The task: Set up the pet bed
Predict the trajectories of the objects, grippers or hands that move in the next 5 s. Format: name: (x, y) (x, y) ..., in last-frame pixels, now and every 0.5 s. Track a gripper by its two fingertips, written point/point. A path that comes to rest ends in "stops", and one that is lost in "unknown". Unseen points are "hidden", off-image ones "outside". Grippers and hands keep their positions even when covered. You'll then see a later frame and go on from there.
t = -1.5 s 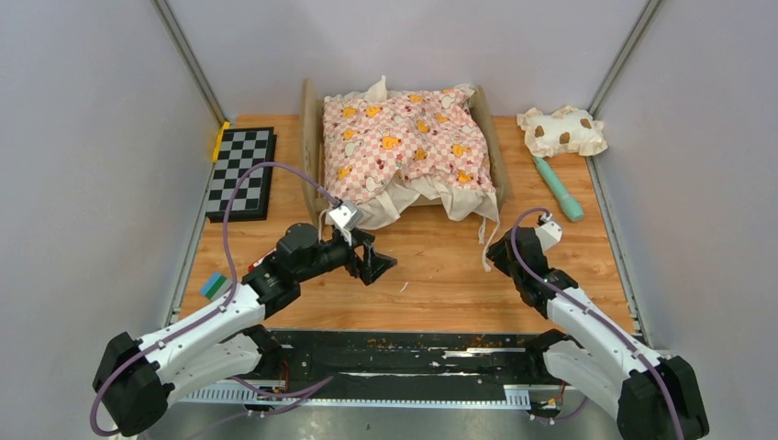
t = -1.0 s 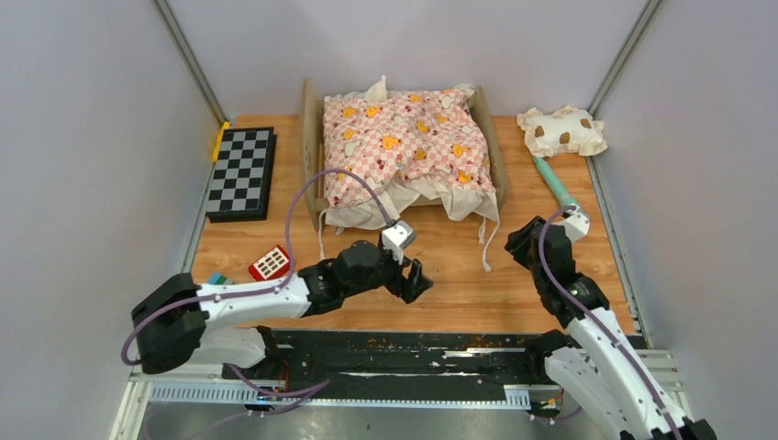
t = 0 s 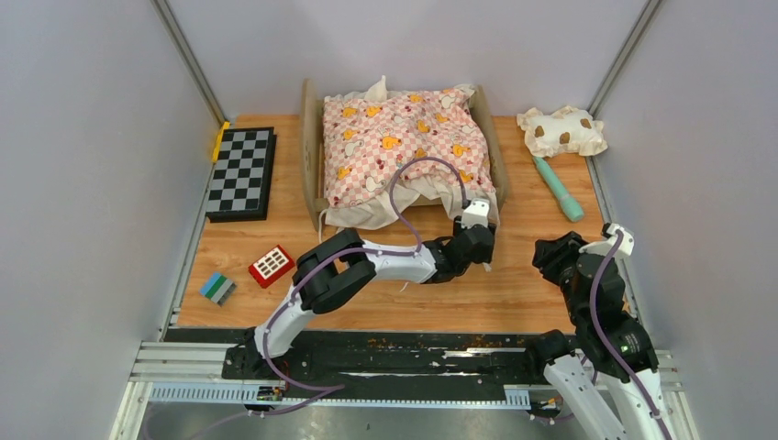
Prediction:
robot's left gripper: (472, 237)/(490, 241) (472, 229)/(490, 233) (475, 230)/(488, 232) (478, 235)/(488, 237) (482, 237)/(482, 237) (477, 248)/(477, 248) (479, 263)/(479, 263) stops
robot's right gripper: (539, 242)/(552, 249) (539, 243)/(552, 250) (538, 244)/(552, 251) (539, 245)/(552, 251) (538, 245)/(552, 252) (523, 246)/(537, 252) (509, 248)/(522, 255) (500, 243)/(513, 250) (494, 237)/(506, 244) (492, 227)/(498, 230) (498, 227)/(499, 227)

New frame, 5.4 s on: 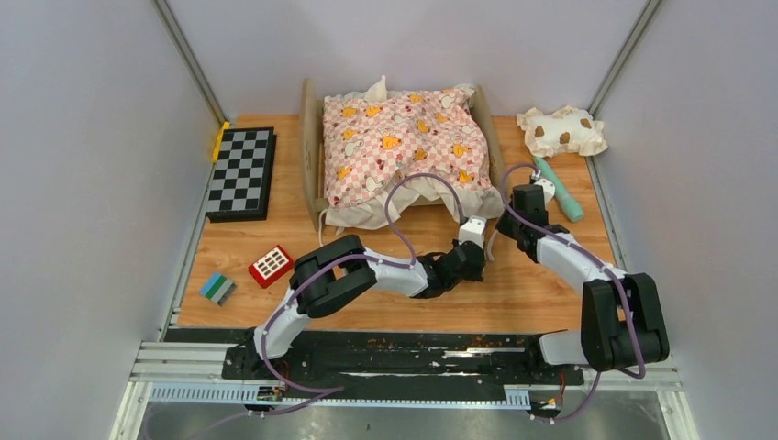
robot's left gripper: (481, 263)/(483, 264) (479, 262)/(488, 265) (469, 263)/(483, 268) (433, 275)/(447, 279) (426, 277)/(441, 281) stops
robot's right gripper: (502, 222)/(503, 222) (508, 222)/(509, 222) (508, 216)/(509, 216) (489, 206)/(489, 207) (473, 218)/(474, 219) (485, 224)/(486, 225) (493, 228)/(494, 229) (492, 231)/(493, 232) (489, 224)/(489, 225) (492, 222)/(494, 226) (491, 213)/(507, 232)

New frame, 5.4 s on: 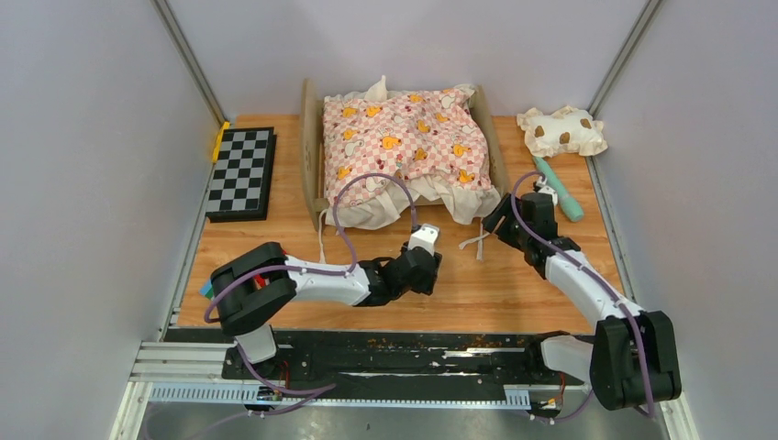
robot's left gripper: (421, 269)/(436, 276) (404, 243)/(427, 254) (380, 222)/(410, 234) (389, 220)/(417, 240) (422, 224)/(437, 255) (454, 221)/(458, 254) (473, 228)/(473, 259) (481, 226)/(483, 255) (479, 227)/(481, 254) (482, 223)/(485, 248) (485, 230)/(486, 242)
robot's right gripper: (484, 221)/(503, 232) (471, 242)/(485, 246) (474, 250)/(483, 252) (479, 254)/(480, 254) (478, 242)/(479, 242) stops

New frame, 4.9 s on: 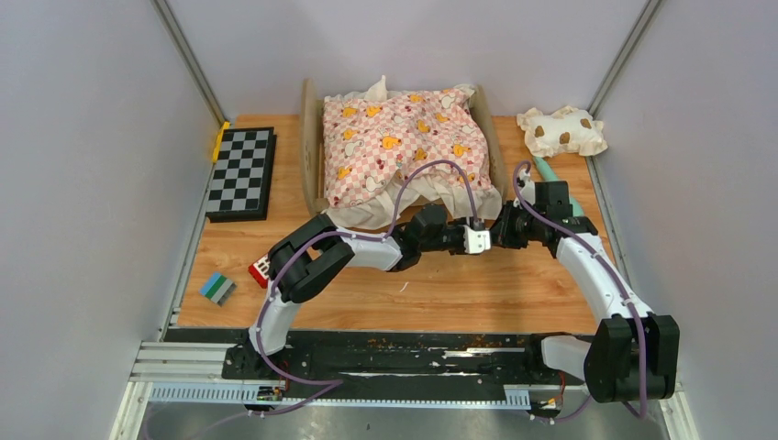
robot's left gripper: (485, 229)/(486, 242) (487, 238)/(487, 238) (489, 239)/(489, 239) (489, 241)/(489, 241) (485, 244)/(485, 244) (485, 245)/(485, 245) (485, 245)/(485, 245) (487, 239)/(487, 239) (486, 237)/(486, 237) (492, 238)/(492, 238) (498, 240)/(498, 240)
robot's right gripper: (482, 239)/(483, 240) (482, 239)/(483, 240) (494, 233)/(496, 233) (494, 228)/(498, 230) (504, 210)/(518, 217) (498, 215)/(508, 220) (491, 221)/(500, 227) (493, 229)/(495, 230) (497, 222)/(498, 223) stops

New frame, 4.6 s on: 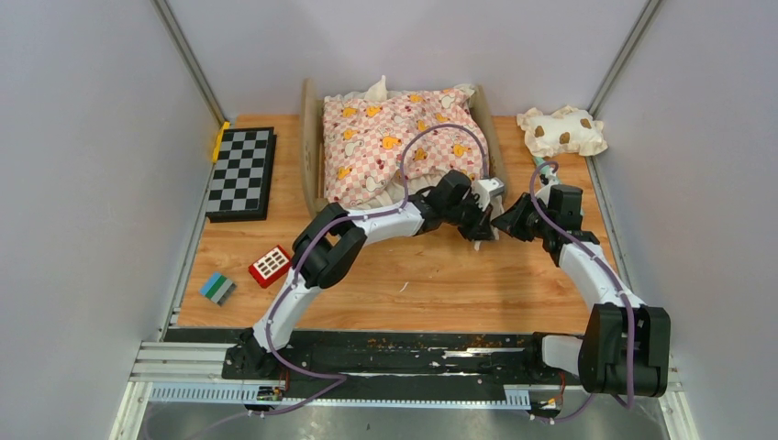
robot's right gripper: (492, 221)/(495, 222) (495, 220)/(498, 222) (497, 219)/(504, 223) (493, 223)/(502, 227) (523, 220)/(527, 222) (512, 237)/(513, 239) (500, 226)/(501, 227) (492, 229)/(493, 230) (497, 219)/(497, 221) (498, 214)/(498, 217) (499, 210)/(500, 217)

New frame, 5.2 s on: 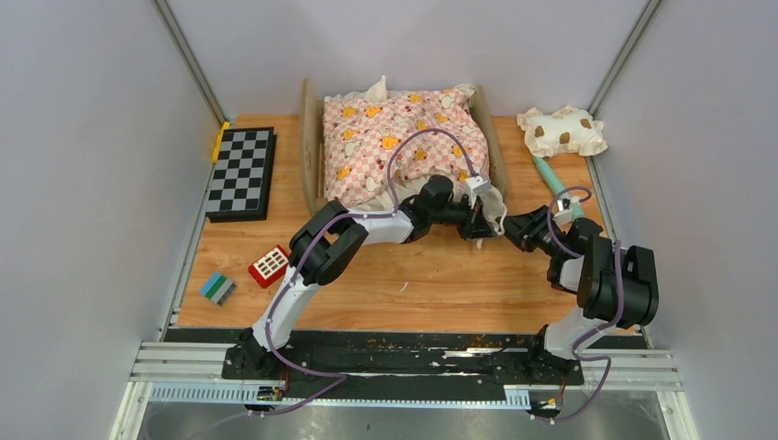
robot's left gripper: (498, 236)/(498, 236) (499, 236)/(499, 236) (499, 237)/(499, 237) (498, 238)/(498, 238) (496, 238)/(497, 240) (495, 239)/(496, 240) (492, 243)/(494, 246) (496, 243)/(496, 243) (485, 248)/(485, 248) (477, 238)/(477, 238) (458, 228)/(458, 228)
robot's right gripper: (498, 216)/(500, 223) (497, 219)/(499, 225) (496, 219)/(497, 225) (495, 221)/(495, 222) (501, 221)/(501, 221) (501, 224)/(501, 225) (501, 224)/(501, 225) (501, 225)/(502, 226) (512, 230)/(512, 231) (521, 215)/(521, 216) (527, 203)/(527, 203)

